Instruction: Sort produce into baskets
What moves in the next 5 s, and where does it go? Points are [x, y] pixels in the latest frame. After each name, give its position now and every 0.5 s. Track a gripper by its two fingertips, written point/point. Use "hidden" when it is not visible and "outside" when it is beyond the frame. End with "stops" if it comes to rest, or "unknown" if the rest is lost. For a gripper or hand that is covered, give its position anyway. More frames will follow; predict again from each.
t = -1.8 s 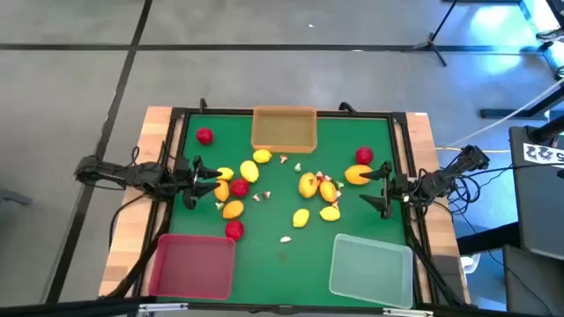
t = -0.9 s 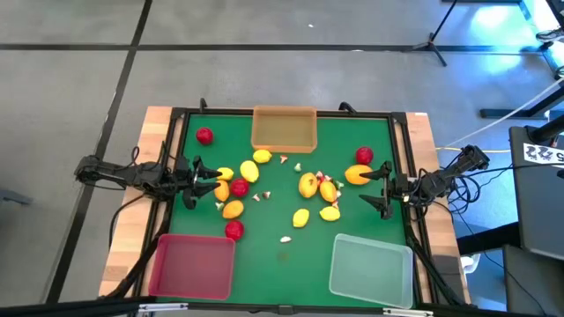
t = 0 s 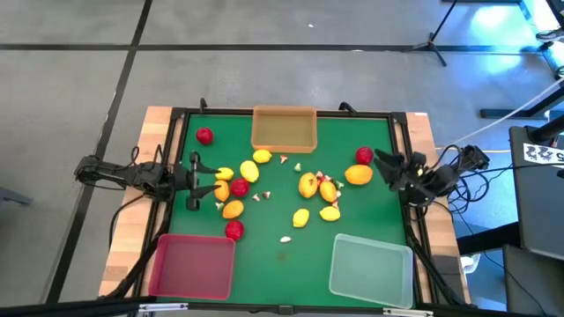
robot's left gripper: [222, 174]/[222, 186] [222, 170]/[220, 175] [222, 169]/[220, 172] [219, 162]/[217, 164] [209, 139]/[209, 144] [218, 127]/[228, 133] [201, 124]/[210, 129] [206, 128]/[216, 138] [201, 126]/[211, 137] [201, 124]/[212, 134] [201, 133]/[213, 142]

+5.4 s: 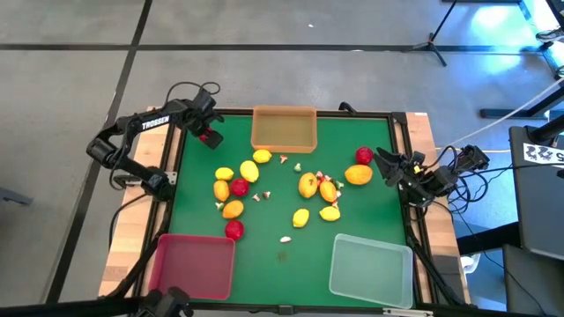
red pomegranate: [204, 136] [204, 136] hidden hidden [199, 220] [187, 235] [181, 240] hidden [173, 255] [172, 255] [173, 250]
robot's left gripper: [203, 134]/[213, 142] [203, 136]/[212, 143] [205, 141]/[215, 146] [208, 173]/[213, 179] [199, 210]/[202, 219] [181, 232]/[185, 243] [173, 243]/[183, 251] [164, 251]/[176, 259] [167, 252]/[178, 264] [169, 250]/[182, 263] [200, 222]/[209, 232]

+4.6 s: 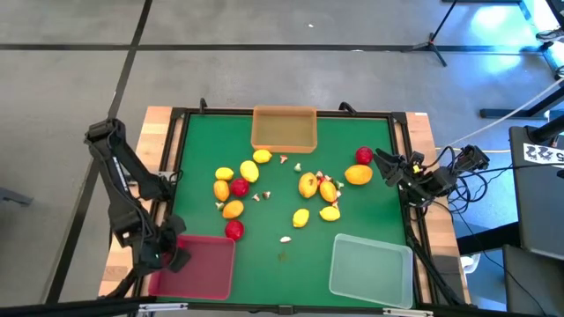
red pomegranate: [240, 187] [240, 187] [240, 187] [240, 187] [240, 187] [242, 188] [246, 189] [248, 188] [232, 201] [209, 229] [187, 262]
robot's left gripper: [174, 249]/[187, 261] [206, 211]/[215, 222] [221, 174]/[232, 187] [234, 172]/[239, 189] [238, 176]/[242, 193] [240, 182]/[243, 199] [247, 188]/[250, 203] [248, 183]/[251, 198] [236, 185]/[237, 198] [205, 233]/[206, 244] [184, 259]/[187, 274]

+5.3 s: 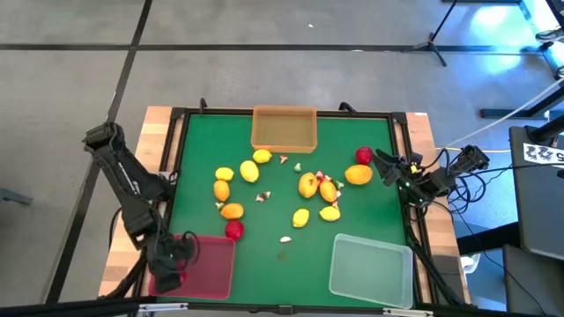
red pomegranate: [234, 230] [234, 230] [234, 230] [234, 230] [234, 230] [234, 230] [234, 230] [234, 230] [236, 230] [239, 232] [246, 232]
robot's left gripper: [171, 270]/[173, 287] [167, 269]/[168, 287] [163, 266]/[166, 288] [192, 241]/[197, 257] [218, 202]/[225, 218] [228, 204]/[236, 221] [234, 216]/[253, 225] [225, 224]/[245, 232] [228, 225]/[247, 234] [233, 228]/[251, 237] [236, 231]/[252, 239]
robot's right gripper: [372, 155]/[376, 150] [372, 155]/[376, 150] [372, 156]/[376, 151] [372, 156]/[376, 151] [371, 156]/[375, 151] [368, 162]/[372, 154] [366, 166]/[369, 157] stops

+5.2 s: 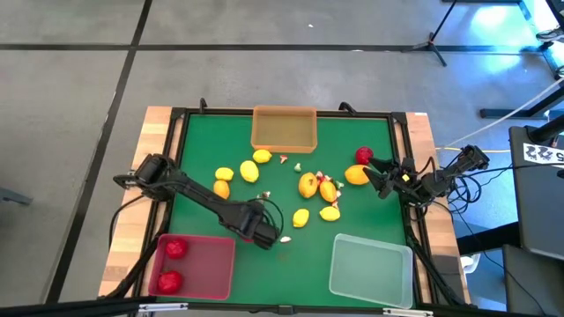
red pomegranate: [248, 232] [225, 252] [204, 268] [198, 277] [197, 279] [202, 278] [212, 282] [212, 286] [205, 284] stops
robot's left gripper: [243, 227]/[258, 235] [242, 233]/[255, 245] [192, 269]/[205, 283] [186, 276]/[199, 290] [190, 274]/[202, 290] [185, 274]/[199, 291] [210, 254]/[225, 269] [266, 204]/[278, 221] [291, 161]/[304, 174] [299, 168]/[311, 180] [297, 170]/[310, 182]
robot's right gripper: [363, 169]/[368, 159] [363, 169]/[368, 159] [362, 172]/[366, 161] [362, 173]/[365, 163] [362, 173]/[365, 163] [361, 176]/[364, 165] [361, 176]/[364, 165] [363, 180]/[363, 168] [356, 184]/[361, 168] stops

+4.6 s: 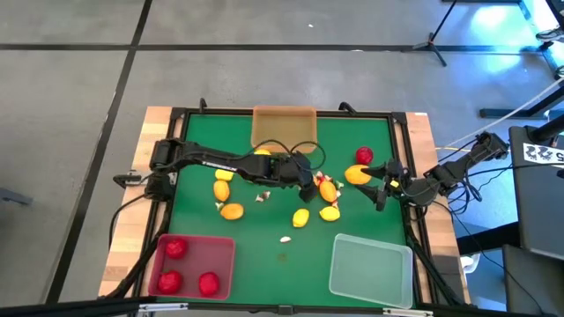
orange mango: [308, 185] [308, 185] [308, 186] [309, 188] [310, 188] [309, 186] hidden [276, 121] [270, 122] [267, 120] [263, 123]
robot's left gripper: [302, 169]/[314, 181] [297, 171]/[311, 182] [300, 175]/[316, 183] [302, 185]/[318, 192] [304, 186]/[317, 192] [304, 186]/[318, 192] [300, 156]/[314, 162] [268, 122]/[282, 125] [263, 121]/[276, 123] [258, 120]/[272, 122] [256, 118]/[273, 121]

